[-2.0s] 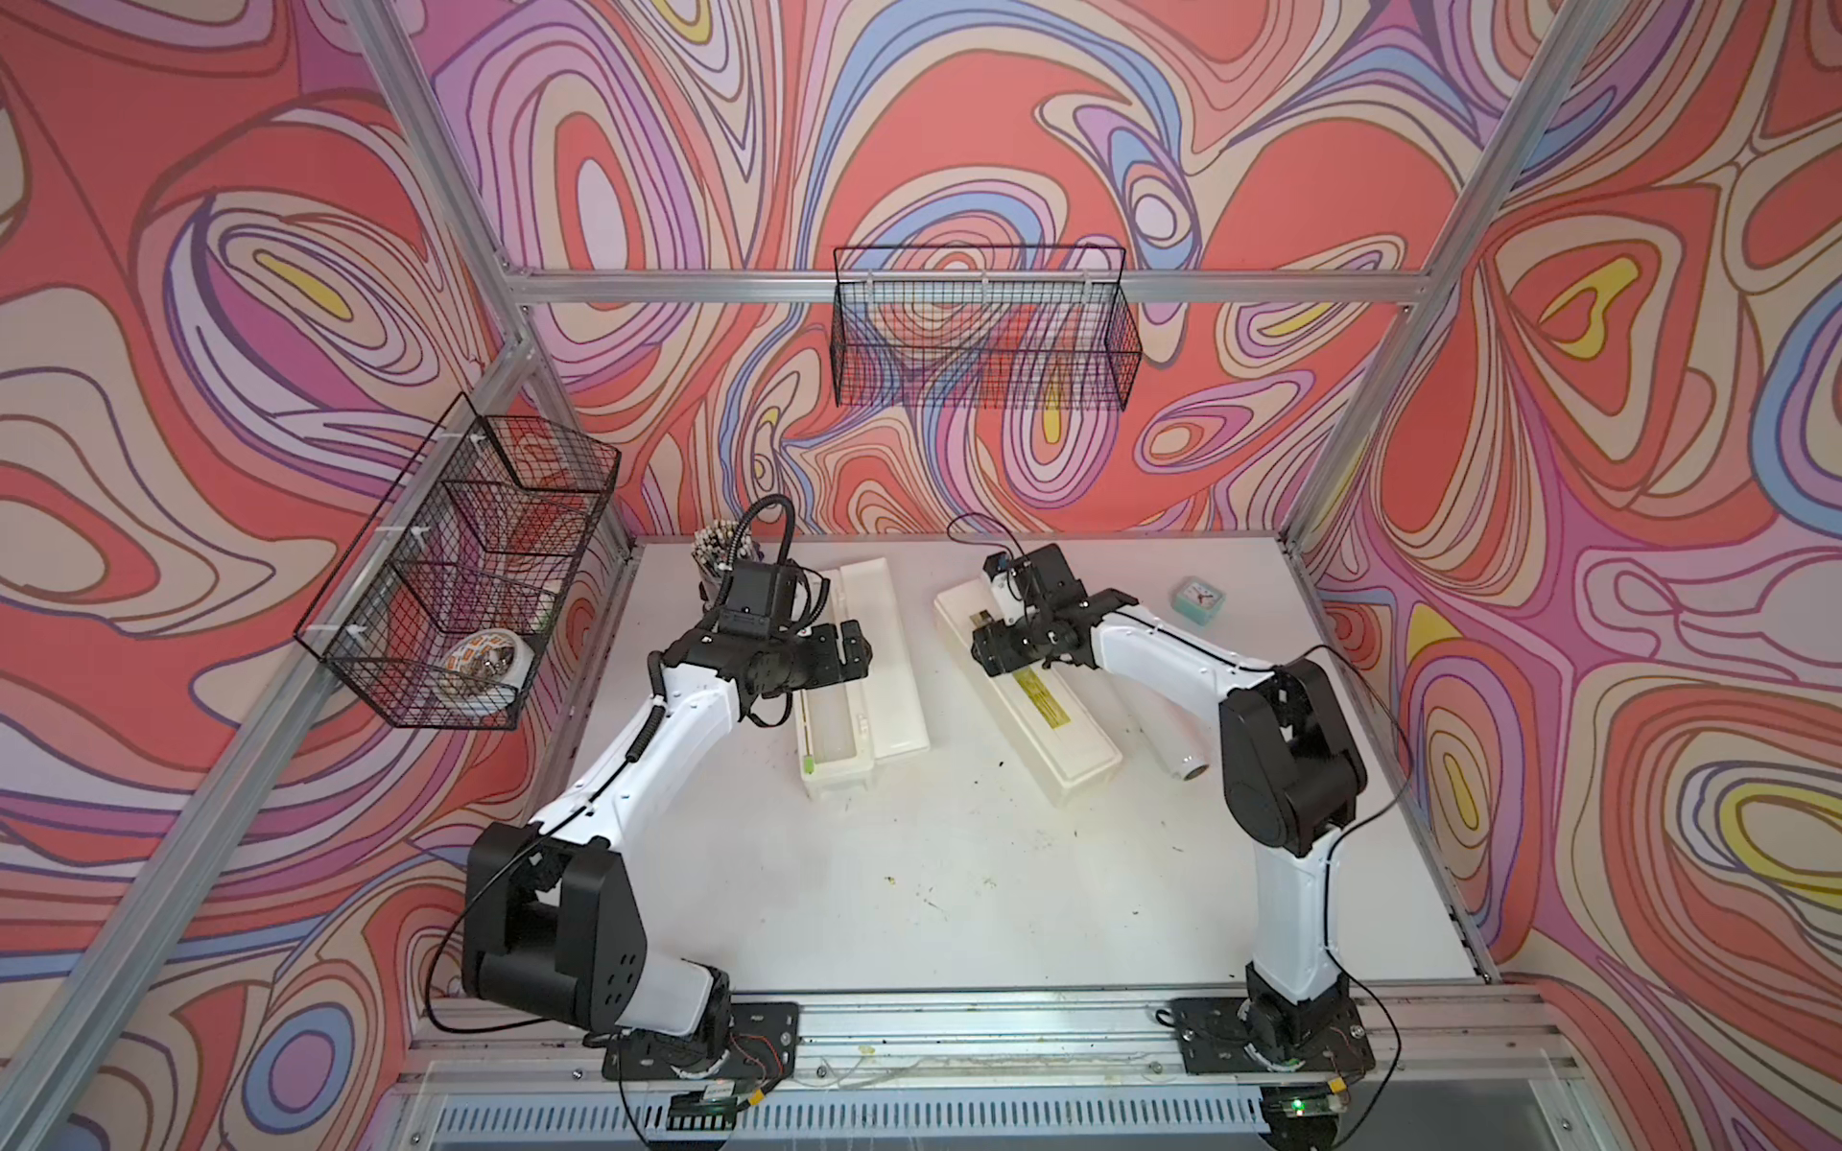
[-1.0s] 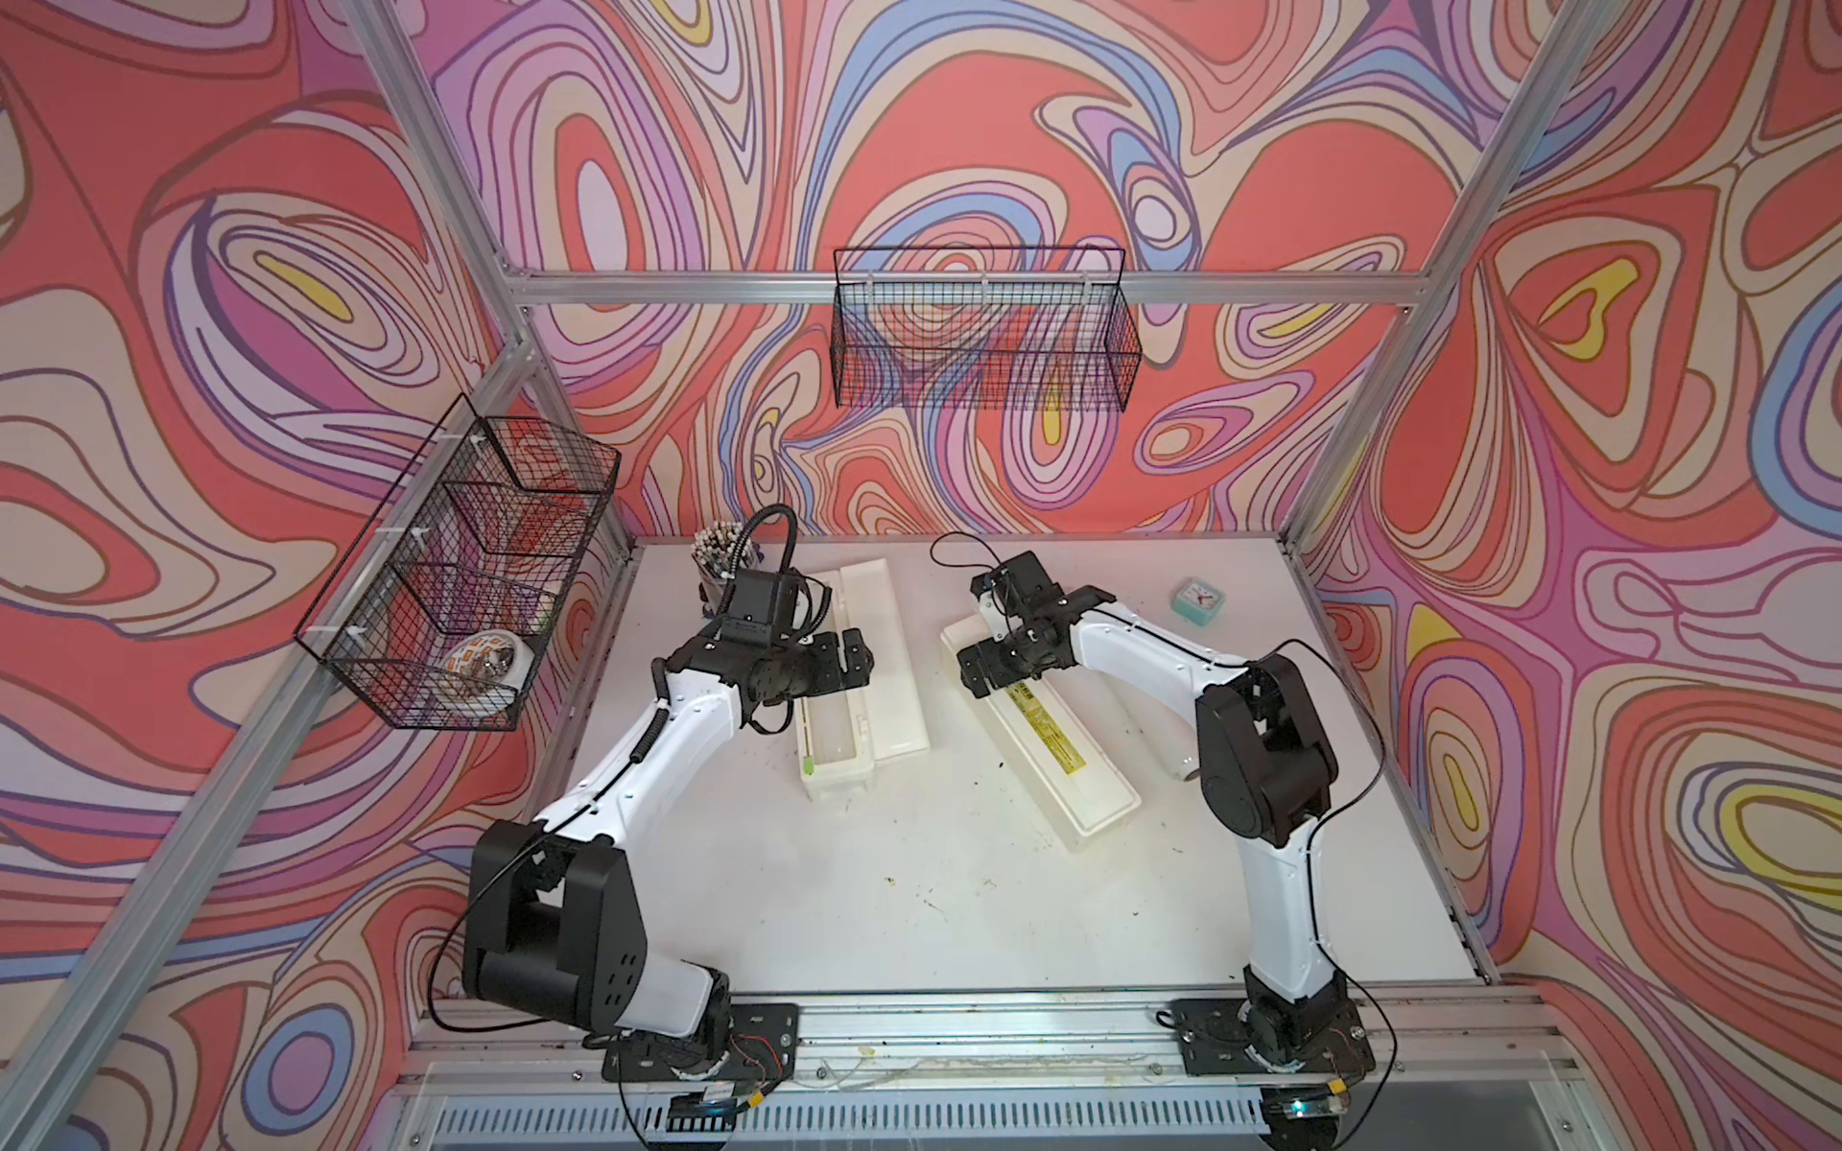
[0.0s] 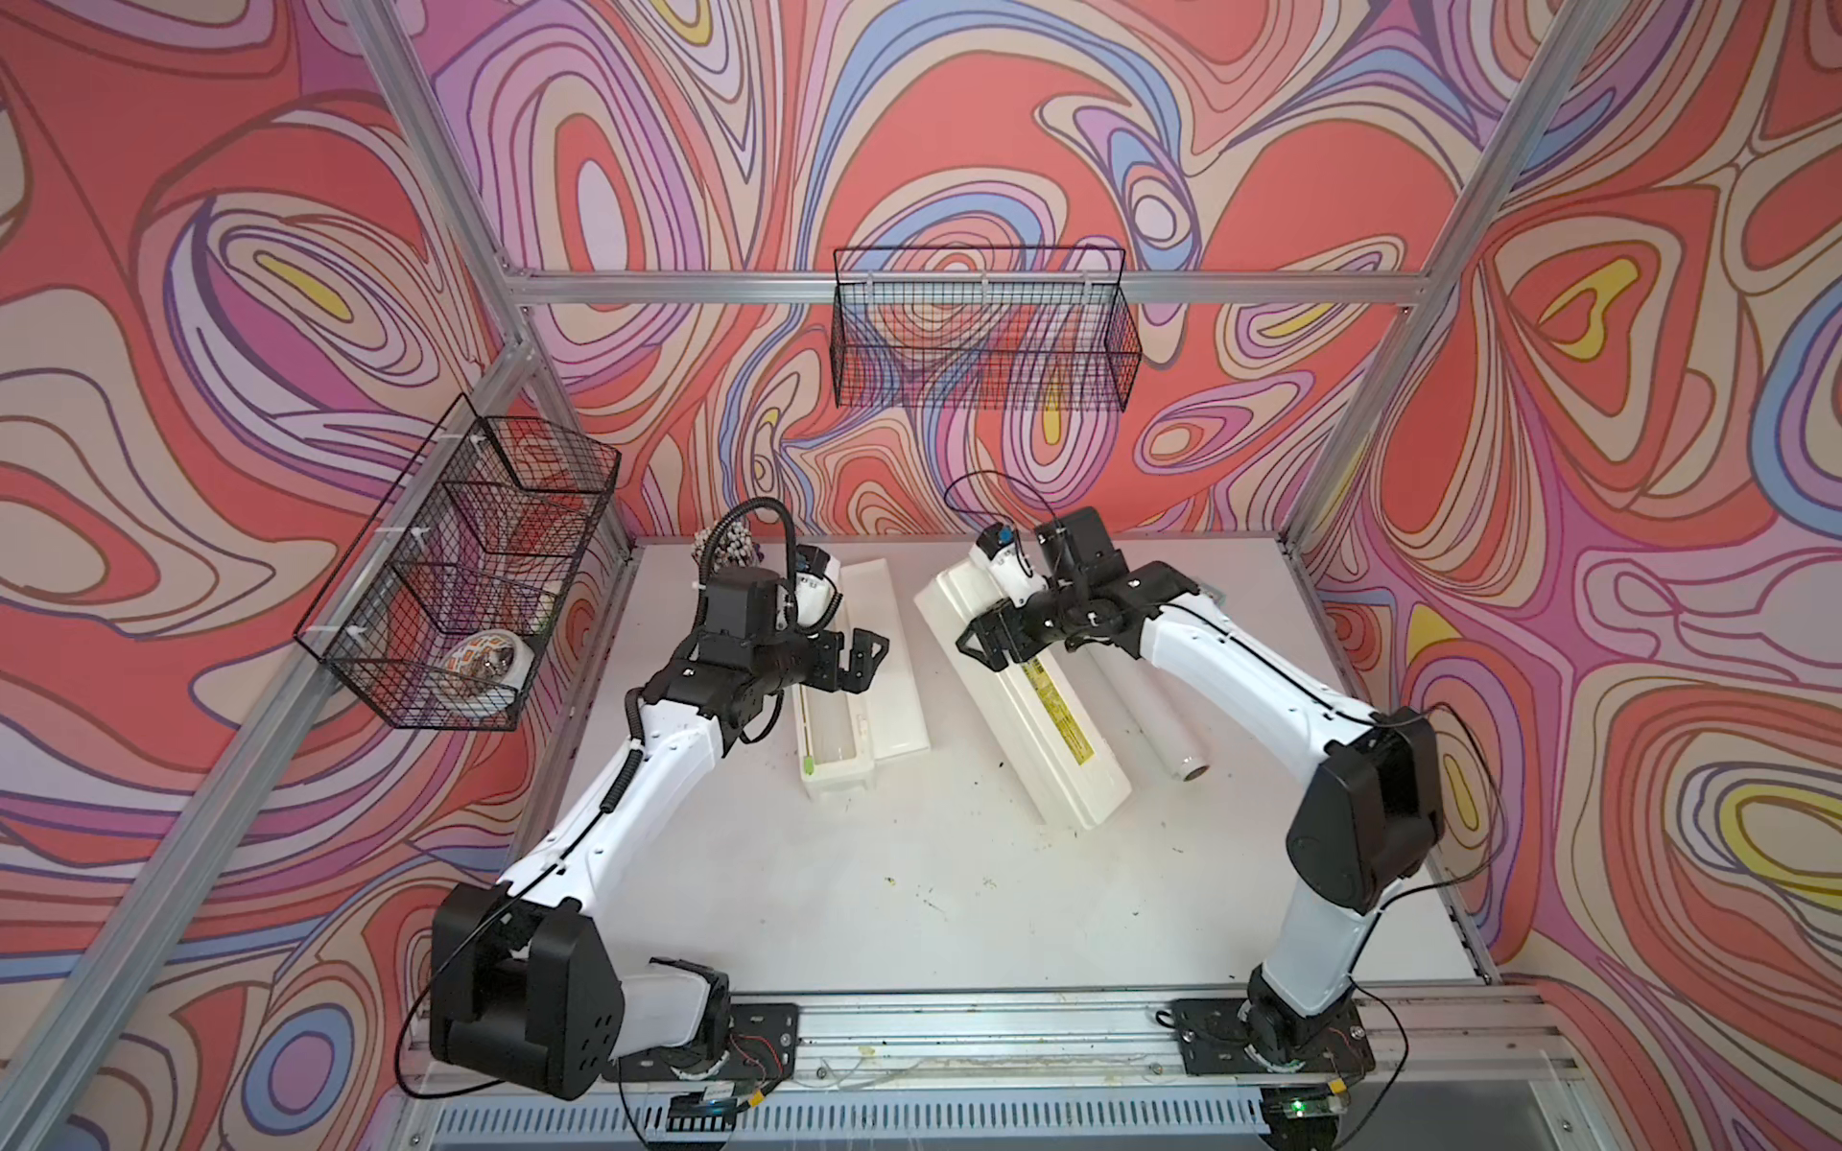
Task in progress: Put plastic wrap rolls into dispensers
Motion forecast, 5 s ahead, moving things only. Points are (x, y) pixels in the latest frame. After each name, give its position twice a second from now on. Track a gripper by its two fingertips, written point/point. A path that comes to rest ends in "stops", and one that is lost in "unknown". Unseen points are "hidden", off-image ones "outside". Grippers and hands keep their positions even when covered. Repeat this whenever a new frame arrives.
cream dispenser lid with yellow label: (1027, 688) (1053, 708) (1048, 699) (1039, 697) (1033, 695) (1029, 697) (1027, 703) (1031, 708) (1039, 714) (1068, 714) (1013, 633)
robot's left gripper: (823, 630)/(886, 645) (891, 600)/(929, 654) (924, 609)/(943, 667) (967, 626)/(977, 689) (972, 622)/(979, 676) (975, 623)/(984, 671) (974, 634)/(981, 686) (976, 645)/(983, 700) (992, 648)/(997, 706) (985, 654)/(990, 712) (965, 654)/(972, 707)
robot's right gripper: (959, 646)/(1004, 617) (974, 689)/(1000, 645) (983, 695)/(994, 640) (981, 700)/(985, 642) (978, 696)/(982, 639) (976, 685)/(992, 624) (982, 694)/(993, 637) (989, 709)/(993, 647) (991, 715)/(992, 656) (1010, 703)/(1012, 645) (1040, 651)/(1045, 626)

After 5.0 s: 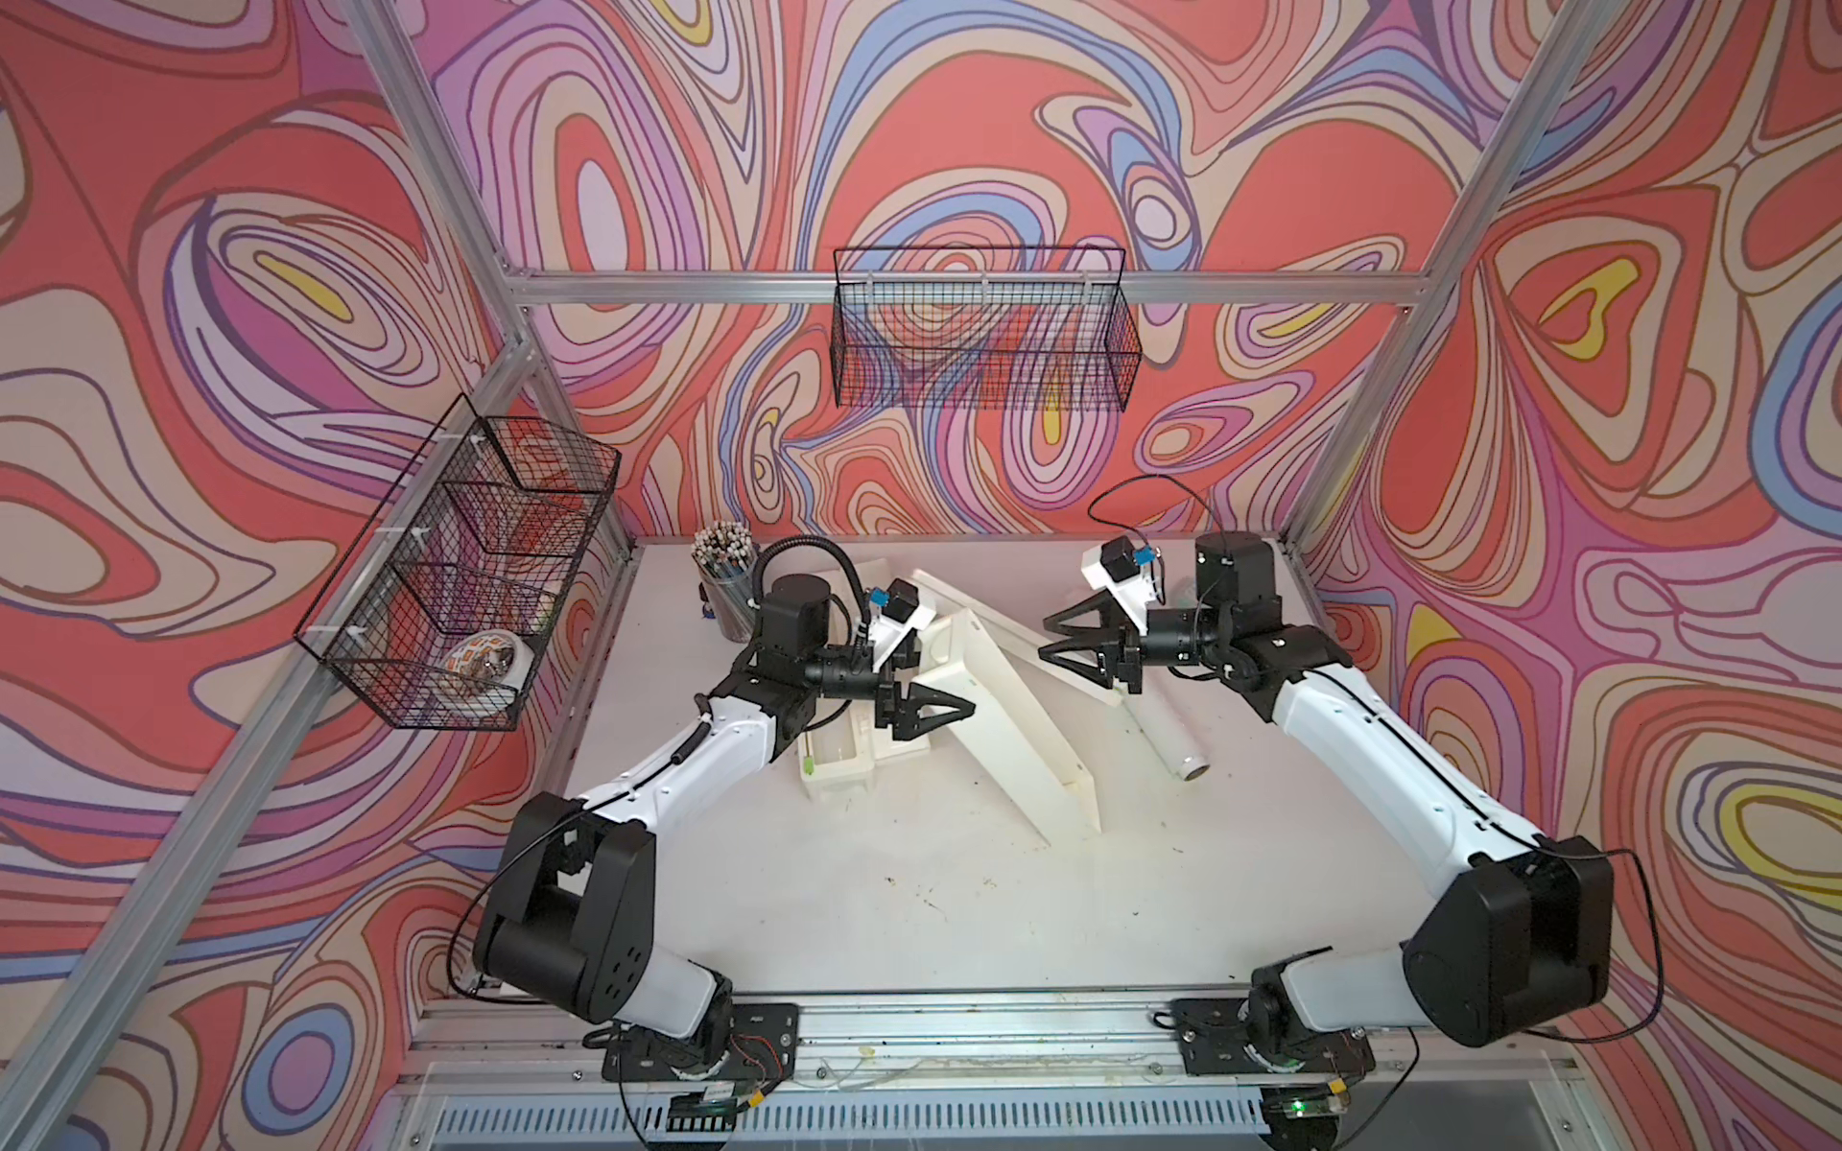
cream dispenser lid with yellow label: (1013, 633) (976, 615) (961, 607) stops
long cream dispenser tray: (1013, 725) (1021, 723) (1032, 721) (1046, 737) (1071, 764) (1096, 760) (1091, 762) (1089, 763) stops
robot's left gripper: (965, 654)/(972, 707) (972, 650)/(980, 703) (990, 647)/(993, 693) (998, 650)/(1004, 695) (944, 585)/(982, 629) (926, 611)/(971, 642) (916, 629)/(962, 646) (911, 624)/(958, 631) (901, 634)/(950, 639) stops
robot's right gripper: (1040, 651)/(1045, 626) (1032, 667)/(1048, 627) (1007, 689)/(1018, 667) (1019, 691)/(1020, 690) (1074, 723)/(1075, 723) (1113, 725)/(1115, 725) (1090, 705)/(1142, 705) (1152, 653)/(1205, 652) (1127, 651)/(1174, 649) (1117, 657)/(1161, 657) (1093, 676)/(1132, 673)

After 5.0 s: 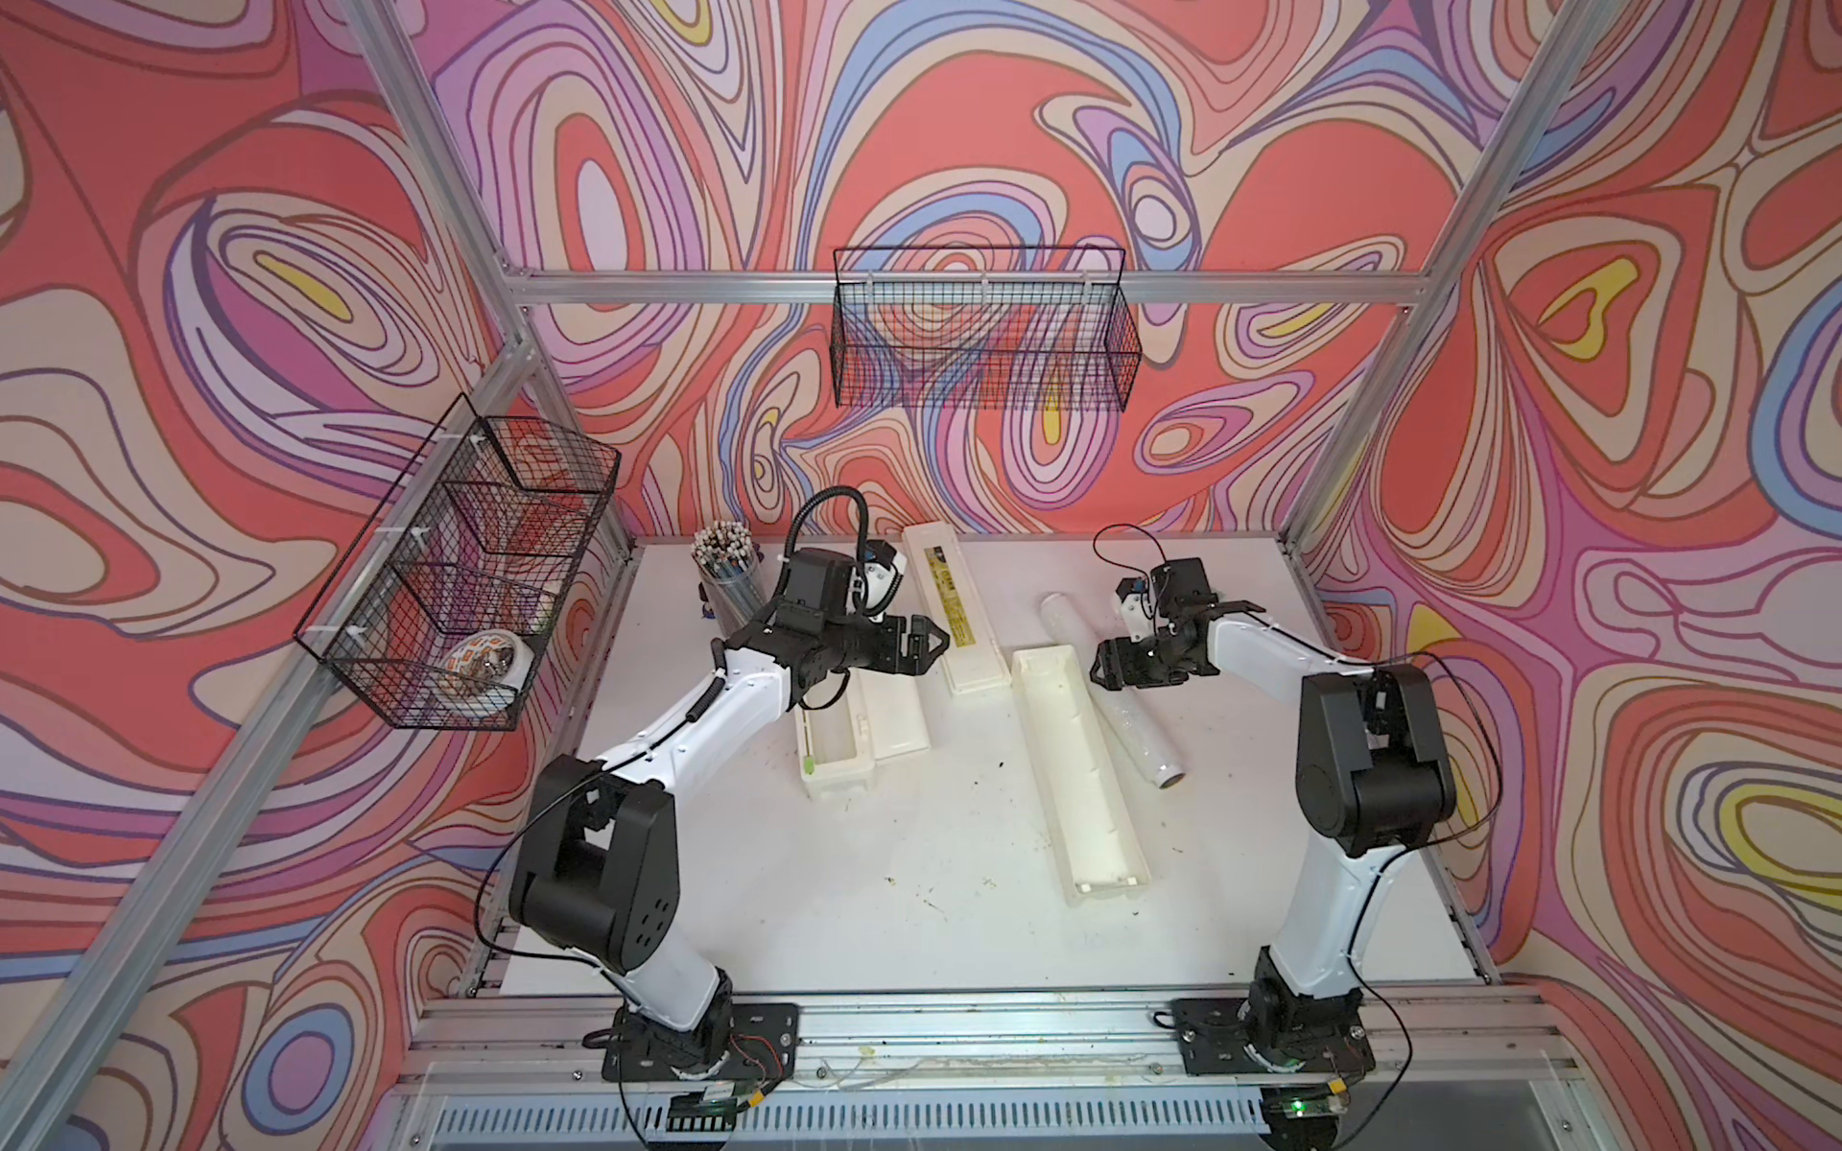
plastic wrap roll: (1111, 688) (1114, 685) (1146, 650) (1094, 740) (1087, 752) (1083, 765) (1085, 775) (1085, 780) stops
robot's right gripper: (1093, 676)/(1132, 673) (1085, 674)/(1118, 671) (1112, 635)/(1152, 634) (1054, 706)/(1095, 705) (1047, 725)/(1087, 724) (1044, 735)/(1083, 733) (1052, 742)/(1092, 740) (1050, 746)/(1090, 743) (1052, 749)/(1092, 745) (1047, 774)/(1087, 769) (1015, 697)/(1084, 691)

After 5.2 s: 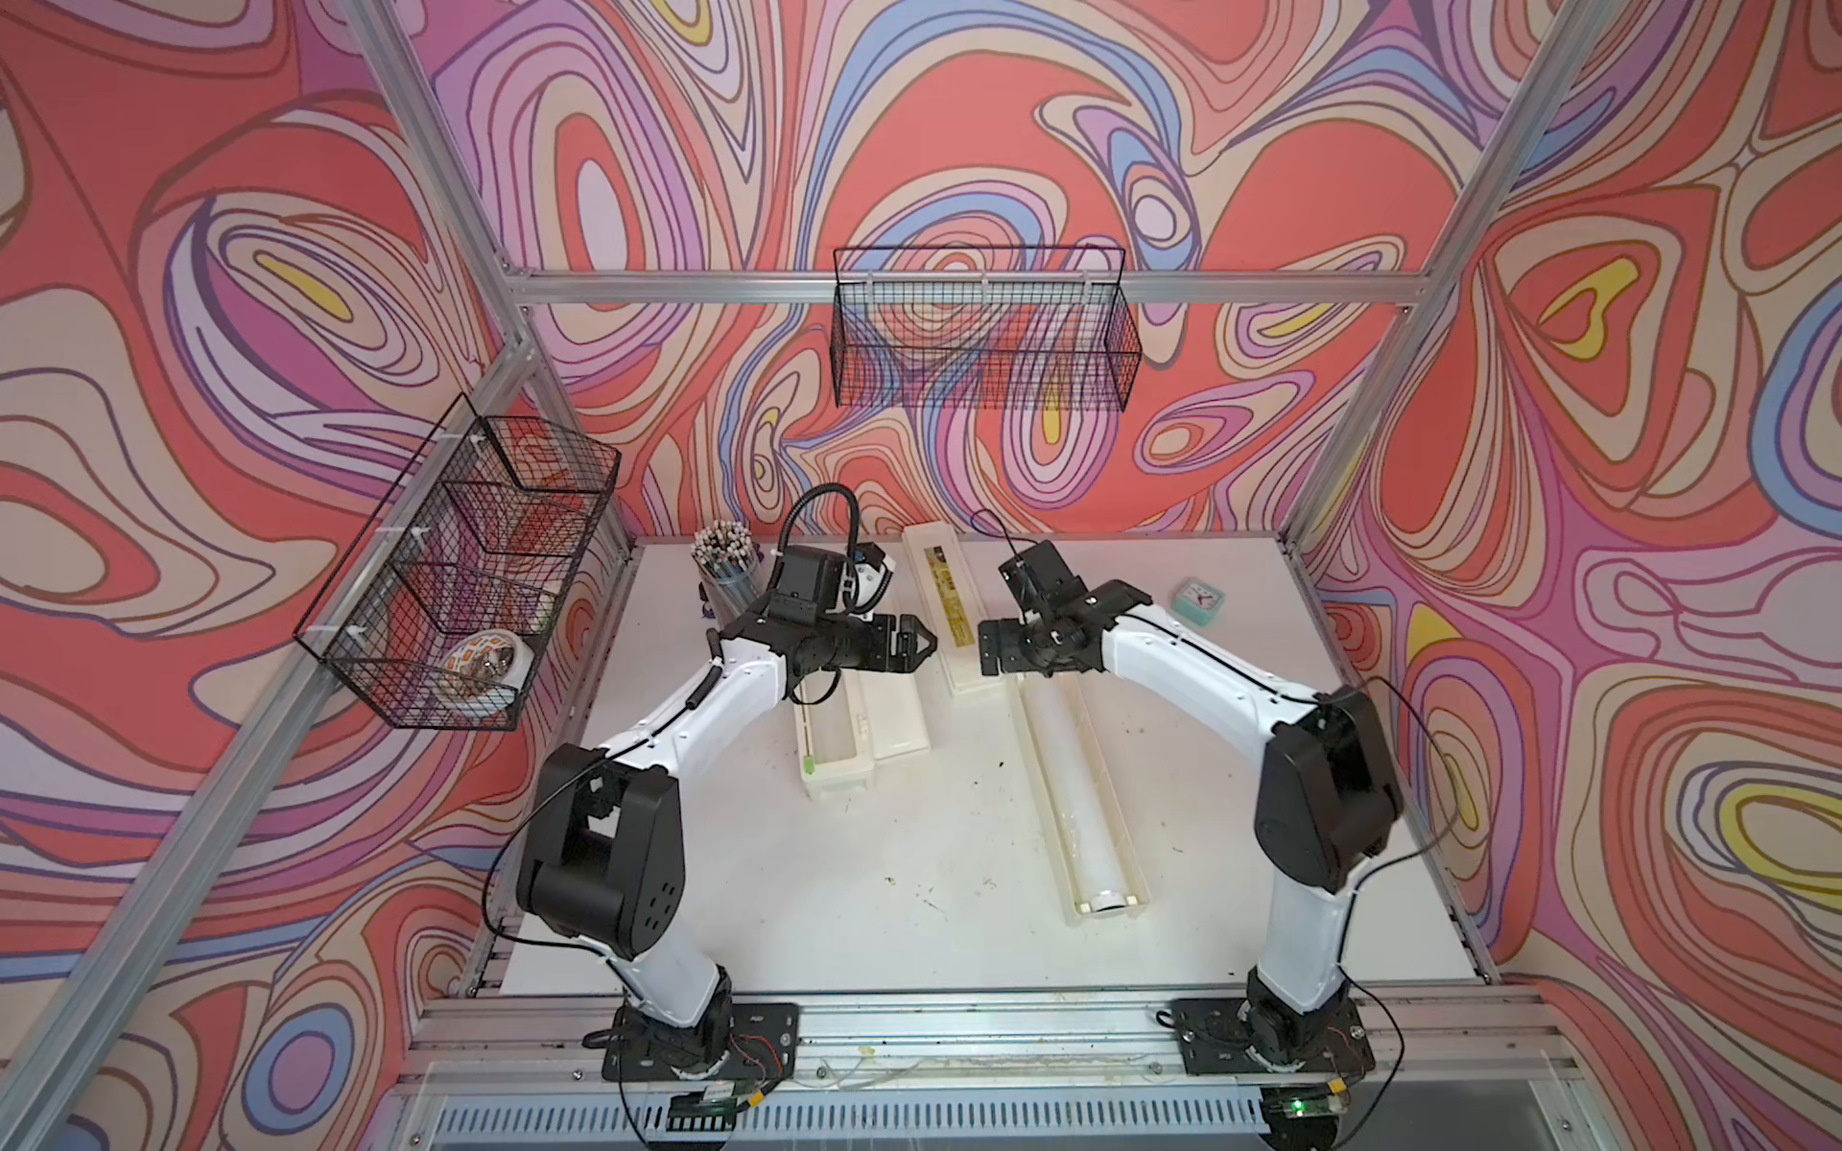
cream dispenser lid with yellow label: (956, 607) (956, 610) (953, 601) (968, 574) (1036, 598) (1058, 740) (1081, 780) stops
robot's left gripper: (888, 642)/(935, 644) (864, 633)/(913, 634) (851, 625)/(900, 624) (852, 626)/(900, 625) (888, 624)/(933, 623) (928, 635)/(974, 637) (933, 644)/(981, 646) (940, 649)/(988, 653) (940, 651)/(988, 655) stops
robot's right gripper: (986, 655)/(1053, 651) (933, 629)/(991, 625) (930, 626)/(982, 621) (935, 586)/(990, 581) (1020, 645)/(1087, 642) (1027, 770)/(1096, 764) (1048, 813)/(1117, 809) stops

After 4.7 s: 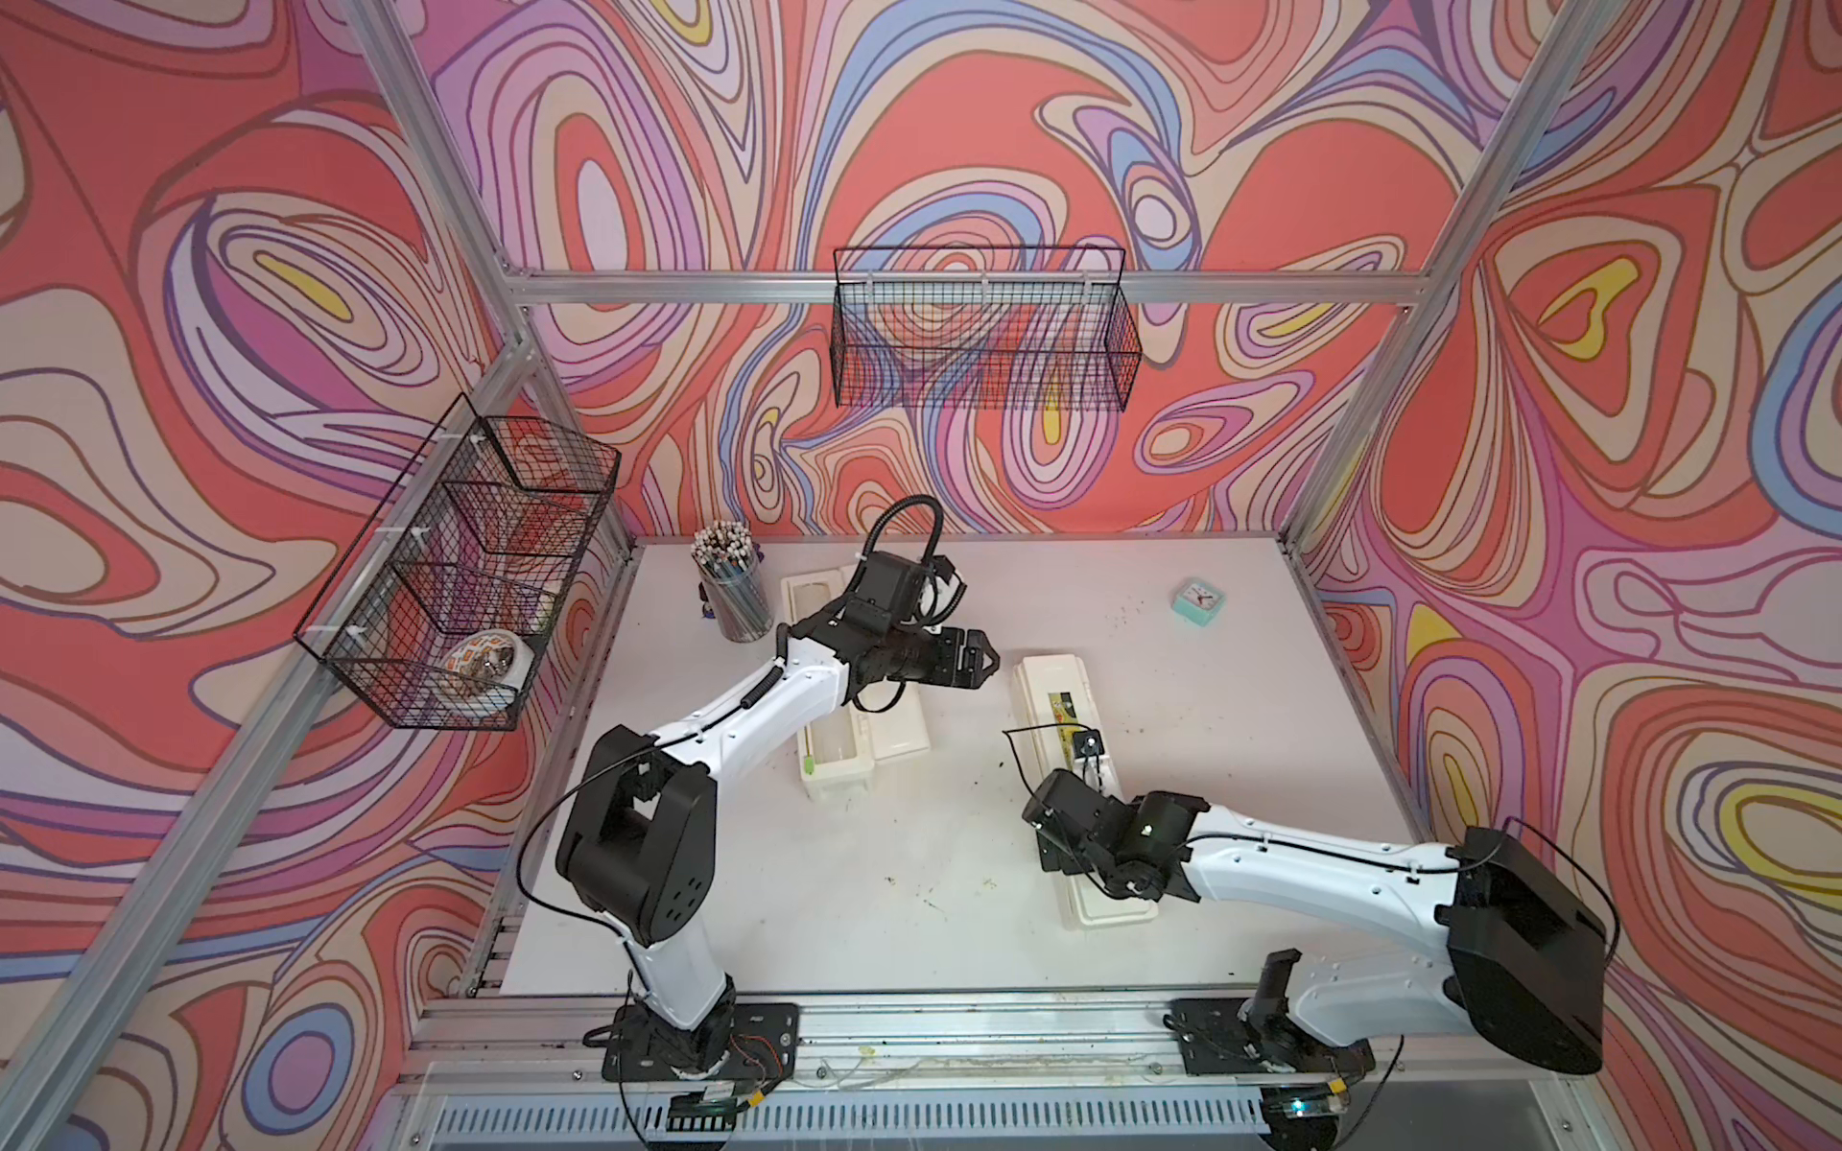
cream dispenser lid with yellow label: (1085, 786) (1076, 780) (1074, 780) (1080, 777) (1083, 775) (1085, 774) (1078, 760) stops
robot's left gripper: (948, 659)/(998, 663) (946, 661)/(997, 665) (945, 662)/(996, 667) (944, 666)/(996, 670) (976, 688)/(1033, 696) (1014, 716)/(1070, 724) (1024, 699)/(1078, 705) (1035, 701)/(1088, 706) stops
robot's right gripper: (1051, 826)/(1126, 816) (1041, 820)/(1116, 808) (1039, 819)/(1114, 811) (1046, 817)/(1121, 807) (1049, 815)/(1121, 807) (1047, 815)/(1120, 808) (1033, 788)/(1106, 793) (1035, 776)/(1109, 787) (1035, 773)/(1109, 779) (1048, 798)/(1119, 802) (1056, 820)/(1113, 832)

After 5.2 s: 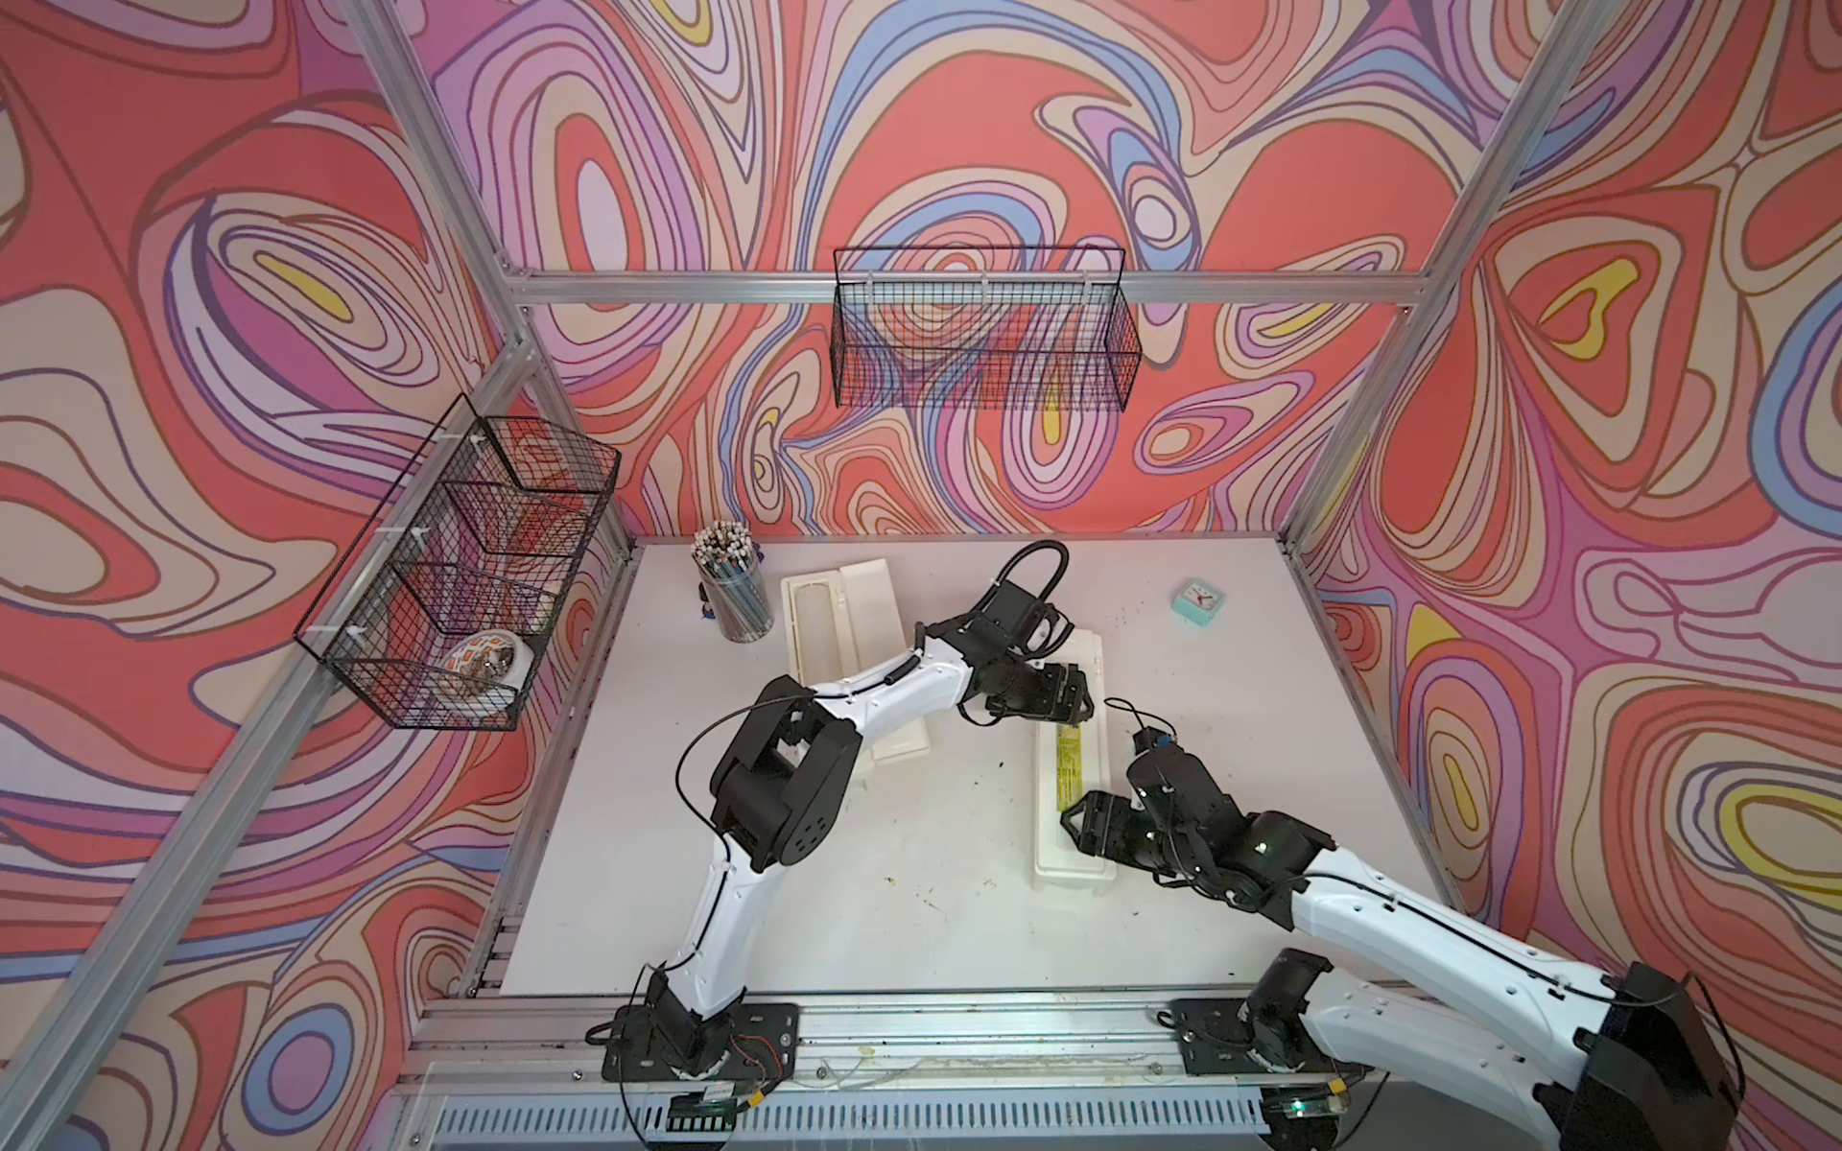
robot's right gripper: (1064, 820)/(1109, 833) (1052, 818)/(1083, 832) (1054, 823)/(1081, 837) (1048, 824)/(1076, 838) (1048, 824)/(1108, 850) (1038, 821)/(1094, 845) (1032, 832)/(1072, 851) (1041, 831)/(1066, 849) (1100, 770)/(1157, 805) (1091, 646)/(1134, 678) (1082, 643)/(1123, 675)

